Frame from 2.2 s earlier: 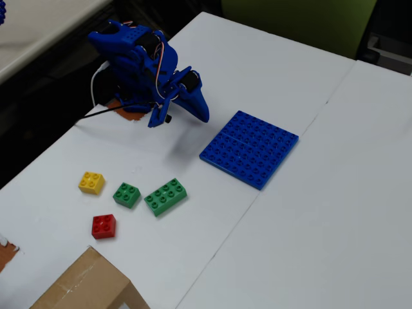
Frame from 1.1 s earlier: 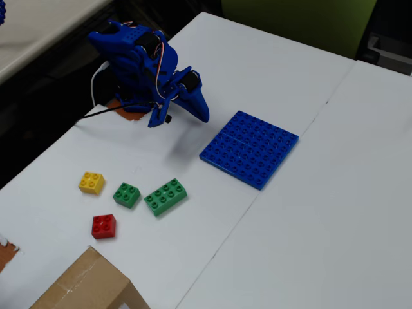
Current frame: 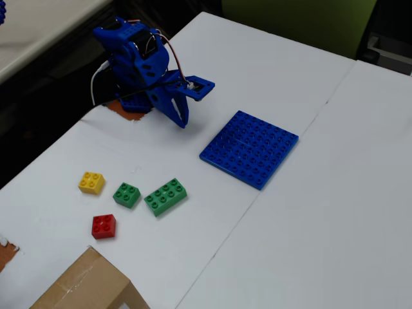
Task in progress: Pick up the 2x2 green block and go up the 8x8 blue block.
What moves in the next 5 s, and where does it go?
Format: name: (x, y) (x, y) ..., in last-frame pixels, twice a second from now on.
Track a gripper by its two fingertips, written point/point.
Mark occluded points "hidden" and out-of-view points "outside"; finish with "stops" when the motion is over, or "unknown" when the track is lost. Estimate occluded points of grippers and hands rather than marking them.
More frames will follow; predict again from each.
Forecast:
green 2x2 block: (127, 195) (127, 195) (127, 195) (127, 195) (127, 195) (127, 195) (140, 177) (156, 155) (172, 133) (211, 109) (254, 84)
blue robot gripper: (183, 128)/(186, 124) (157, 123)/(169, 110) (128, 156)/(143, 138) (120, 182)/(136, 165) (120, 192)/(135, 176) (120, 202)/(135, 186) (133, 186)/(147, 171) (149, 164)/(162, 149) (165, 142)/(177, 127) (203, 119)/(214, 103) (246, 95)/(257, 79)

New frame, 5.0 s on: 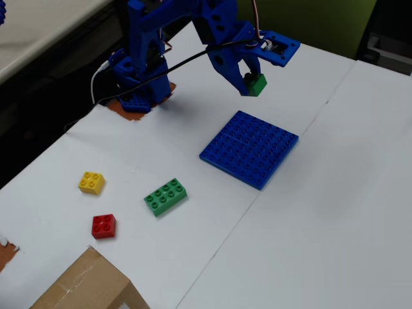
green 2x2 block: (254, 84) (255, 87) (256, 89) (255, 90) (254, 91) (254, 91) (255, 91) (257, 92) stops
blue robot gripper: (246, 95)/(257, 79) (247, 98)/(257, 82) (248, 100)/(257, 84) (247, 101)/(257, 85) (246, 102)/(256, 86) (246, 102)/(256, 86) (246, 102)/(257, 86) (249, 102)/(259, 86) stops

